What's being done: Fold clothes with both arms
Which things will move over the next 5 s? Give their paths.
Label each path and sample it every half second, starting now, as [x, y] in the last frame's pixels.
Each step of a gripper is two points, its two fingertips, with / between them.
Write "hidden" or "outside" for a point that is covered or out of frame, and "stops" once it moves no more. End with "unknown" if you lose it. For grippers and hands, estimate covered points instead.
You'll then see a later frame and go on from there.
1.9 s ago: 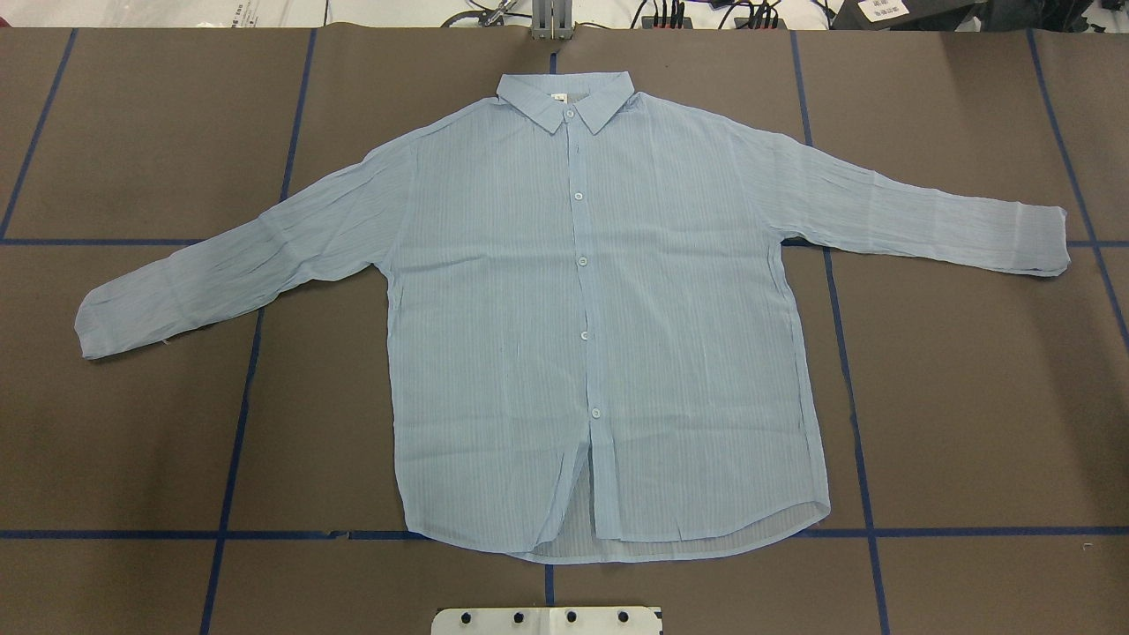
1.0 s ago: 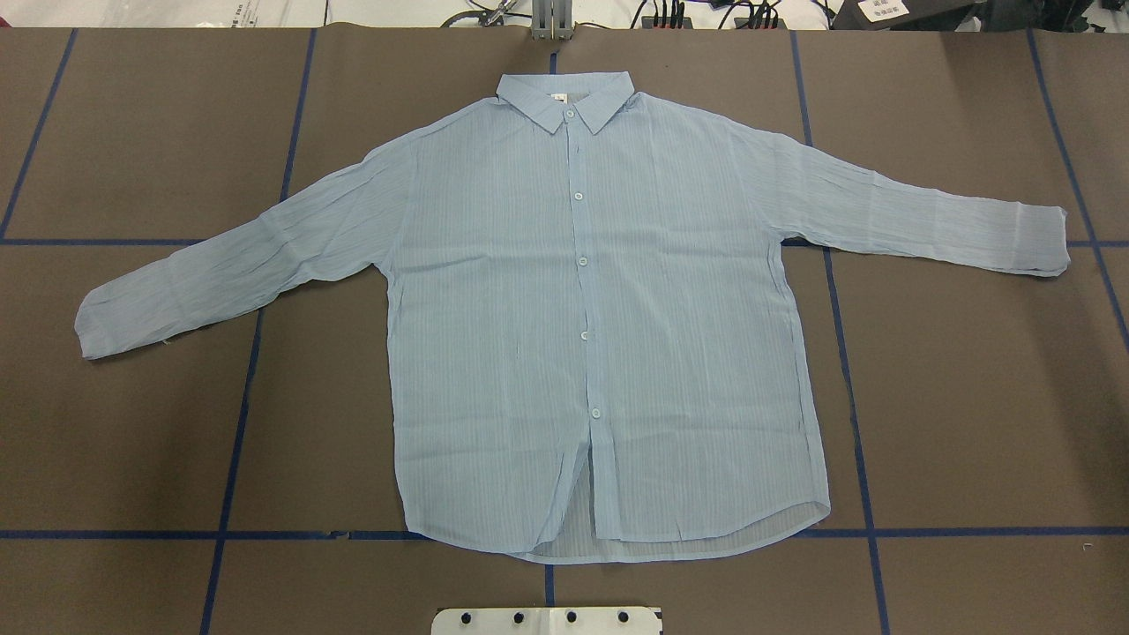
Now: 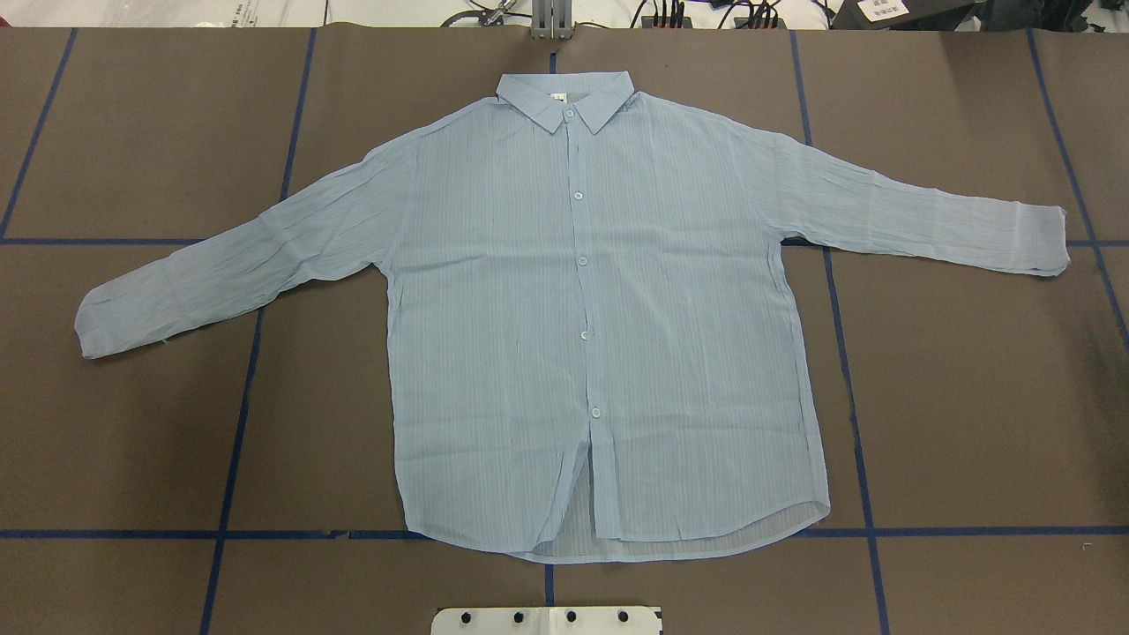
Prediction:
light blue button-up shirt: [582, 309] [582, 309] [582, 309] [582, 309] [582, 309] [580, 309] [573, 309] [562, 311] [552, 315] stops
robot's right gripper: [1107, 240]/outside [1046, 248]/[1100, 242] [1042, 258]/[1093, 253] [1042, 258]/[1085, 254] [1051, 262]/[1069, 260] [1048, 245]/[1048, 245] [977, 182]/[978, 182] [844, 108]/[845, 109] [672, 99]/[673, 99] [552, 137]/[553, 137] [487, 181]/[488, 181]

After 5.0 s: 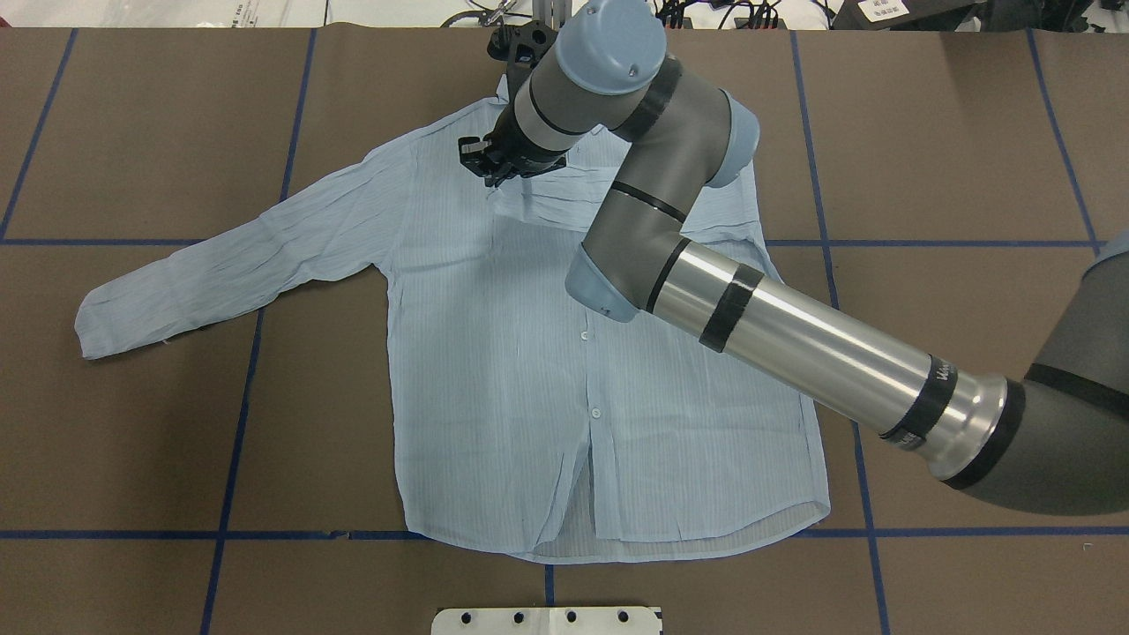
robot's left gripper: outside outside outside outside outside/[36, 266] [56, 301]/[109, 297] [66, 303]/[114, 300] [80, 317]/[121, 315] [78, 319]/[118, 318] [64, 325]/[104, 324] [64, 324]/[101, 324]
robot's right gripper: [489, 180]/[491, 180] [443, 203]/[453, 202] [405, 210]/[460, 207] [462, 203]/[529, 201] [582, 194]/[650, 190] [657, 192]/[725, 179] [670, 197]/[737, 183] stops

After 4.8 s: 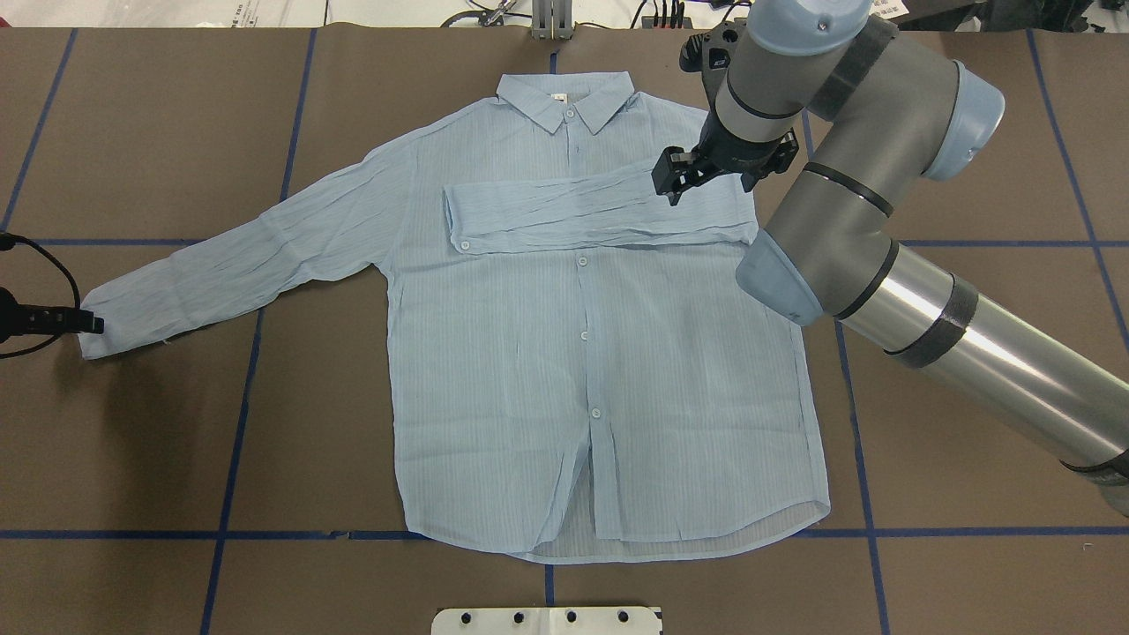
light blue button-up shirt: [545, 317] [545, 317] [546, 317] [546, 317] [550, 318] [570, 319] [579, 321] [585, 322] [590, 325] stops
robot's left gripper: [63, 326]/[102, 326] [67, 322]/[103, 322] [74, 321]/[104, 321] [91, 319]/[97, 319] [137, 293]/[138, 293] [253, 202]/[253, 202] [380, 133]/[381, 133] [502, 74]/[502, 73] [550, 89]/[551, 89] [651, 141]/[651, 141] [659, 154]/[659, 153]
robot's right gripper: [673, 200]/[740, 187] [675, 201]/[742, 188] [679, 204]/[746, 191] [683, 204]/[750, 191] [718, 223]/[786, 210] [790, 245]/[859, 233] [829, 255]/[896, 244] [843, 259]/[910, 249] stops

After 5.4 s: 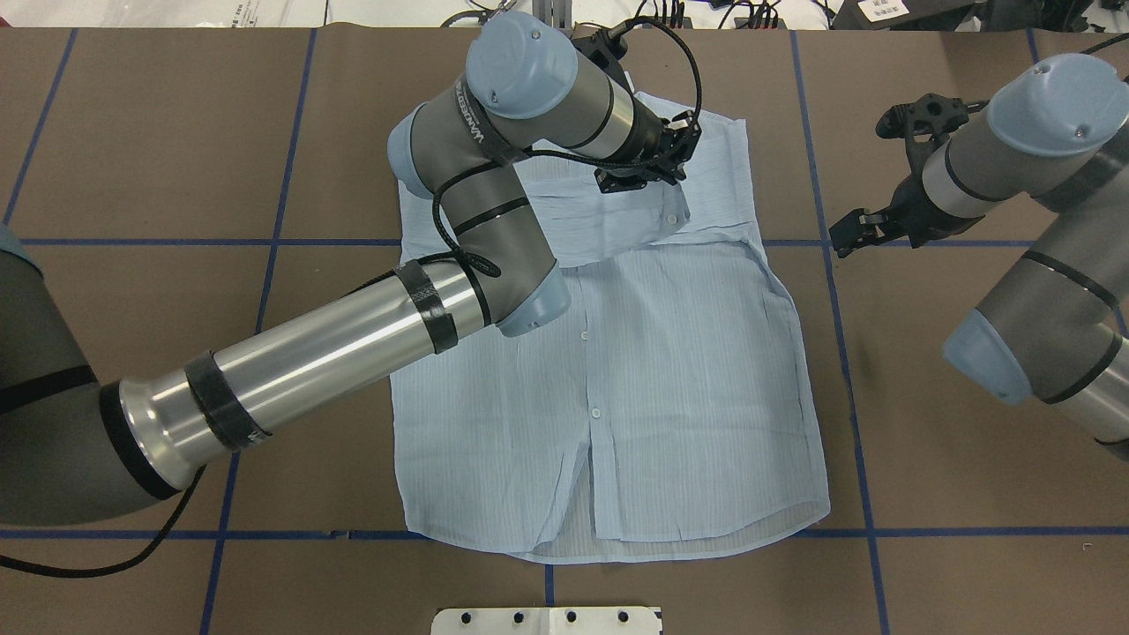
robot's left gripper: [676, 176]/[680, 174] [672, 206]/[722, 179] [589, 217]/[647, 186] [475, 248]/[538, 220] [419, 272]/[491, 250] [417, 275]/[489, 253] [420, 274]/[493, 251] [421, 273]/[494, 251] [420, 273]/[492, 252] [414, 289]/[486, 268] [392, 425]/[464, 408]
robot's right gripper: [840, 251]/[907, 242] [835, 252]/[901, 243] [817, 263]/[883, 260] [775, 353]/[842, 354] [769, 432]/[837, 432] [782, 461]/[842, 460] [797, 482]/[845, 481] [802, 487]/[841, 486] [812, 490]/[824, 489] [812, 488]/[812, 488] [797, 483]/[797, 483]

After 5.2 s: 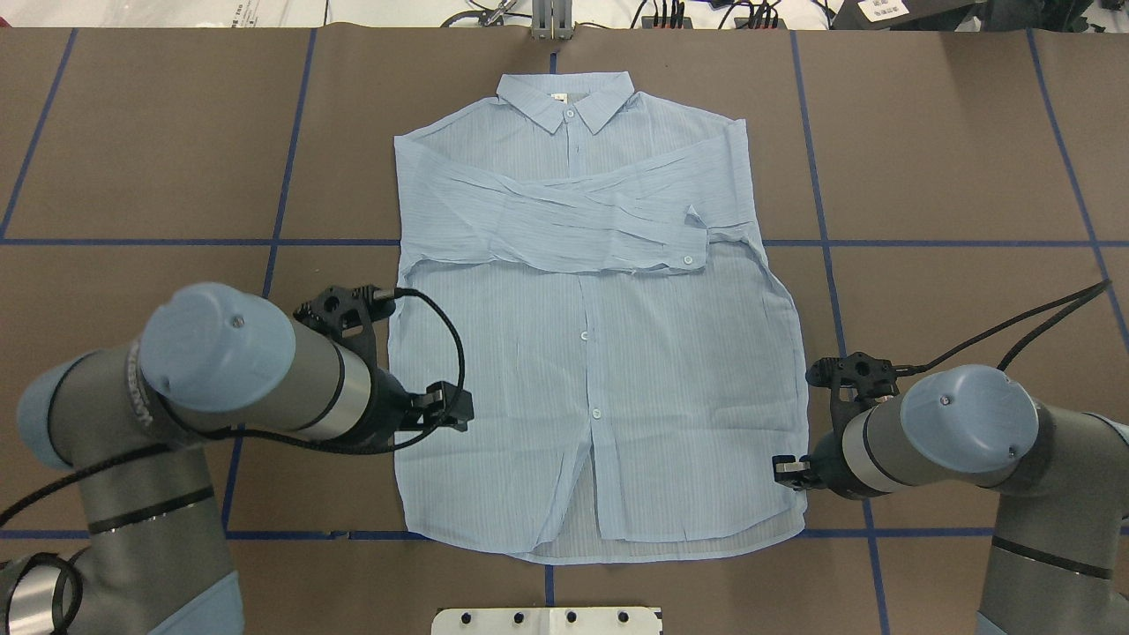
light blue button-up shirt: [593, 326] [593, 326] [593, 325] [593, 325] [593, 325] [593, 325] [591, 321] [588, 302] [587, 295] [587, 289] [586, 274]
robot's left gripper: [382, 483]/[454, 466] [378, 516]/[440, 501] [384, 518]/[433, 507] [394, 517]/[433, 507] [404, 514]/[427, 508] [416, 510]/[417, 510] [408, 483]/[409, 483] [402, 458]/[402, 458] [402, 451]/[402, 451] [400, 424]/[401, 424] [400, 413]/[400, 413]
robot's right gripper: [794, 474]/[795, 474] [796, 459]/[797, 459] [795, 457]/[796, 457] [796, 456]/[797, 456] [797, 455]/[798, 455] [796, 441]/[796, 441] [790, 412]/[790, 412] [806, 390]/[806, 390] [813, 389]/[813, 390] [807, 380]/[808, 380] [807, 369]/[807, 369]

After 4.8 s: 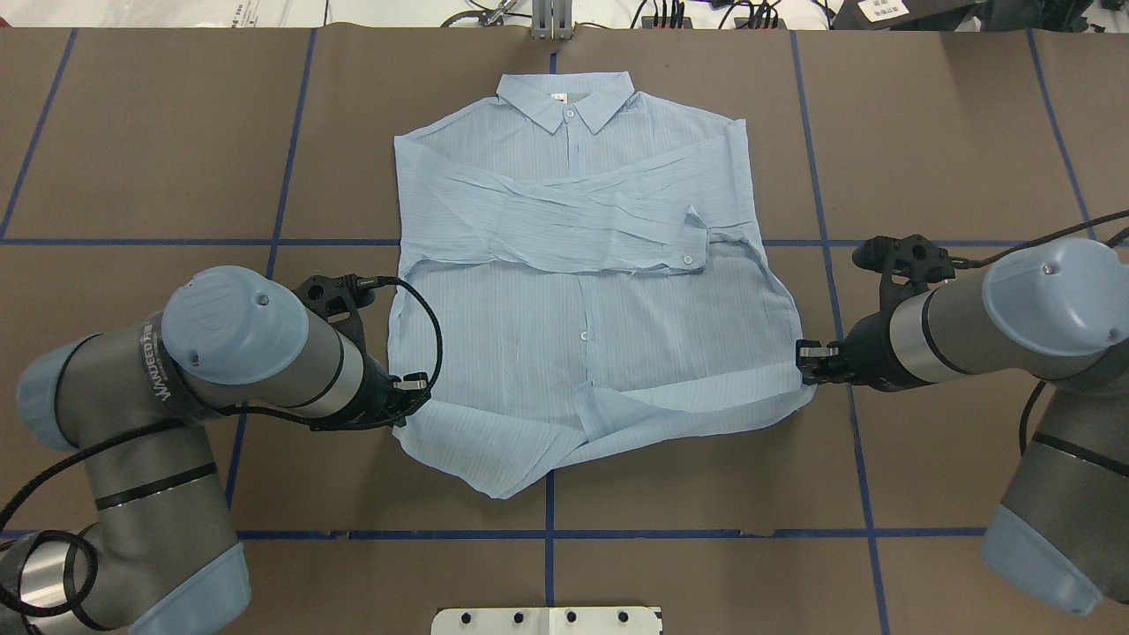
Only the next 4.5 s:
light blue button-up shirt: [586, 284] [586, 255] [582, 238] [578, 223] [575, 208] [575, 199] stops
robot's left gripper: [400, 418]/[400, 418] [393, 372]/[393, 372] [377, 275]/[377, 274] [381, 214]/[381, 214] [385, 166]/[385, 165] [386, 135]/[387, 134] [391, 134]/[399, 130] [371, 138]/[420, 113] [369, 134]/[424, 105] [371, 131]/[426, 102]
robot's right gripper: [806, 377]/[806, 377] [800, 320]/[801, 320] [768, 225]/[768, 225] [749, 148]/[749, 148] [741, 121]/[741, 121] [747, 110]/[747, 110] [737, 111]/[747, 115] [732, 122]/[784, 136] [728, 182]/[785, 194] [736, 222]/[785, 231]

